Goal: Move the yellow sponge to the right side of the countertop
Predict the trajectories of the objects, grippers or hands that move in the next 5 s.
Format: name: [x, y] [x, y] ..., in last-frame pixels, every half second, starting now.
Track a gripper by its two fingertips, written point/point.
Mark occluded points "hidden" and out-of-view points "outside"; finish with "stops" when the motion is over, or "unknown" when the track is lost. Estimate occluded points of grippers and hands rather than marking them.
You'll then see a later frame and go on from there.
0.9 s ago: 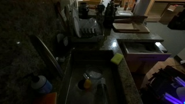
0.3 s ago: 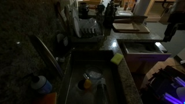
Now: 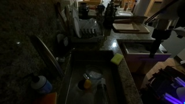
yellow sponge: [117, 59] [117, 59] [117, 59] [117, 59] [117, 59] [117, 59] [117, 59] [117, 59] [117, 59] [117, 59] [119, 54]
gripper: [153, 52]/[151, 56] [138, 57]/[135, 66] [140, 53]/[134, 61] [134, 63]/[124, 68] [129, 58]/[118, 59] [129, 57]/[118, 56] [125, 60]/[115, 55] [124, 60]/[114, 55] [123, 60]/[114, 55] [121, 60]/[115, 56] [120, 57]/[118, 55]

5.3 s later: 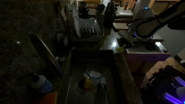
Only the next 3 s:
yellow sponge: [121, 49] [136, 33] [141, 29] [141, 26] [143, 30] [142, 33] [141, 34]
gripper: [123, 49]/[122, 48] [138, 35]/[137, 34] [144, 33]/[143, 32] [143, 28]/[143, 26] [145, 31]/[145, 30] [143, 36]/[143, 35] [142, 36]/[142, 35]

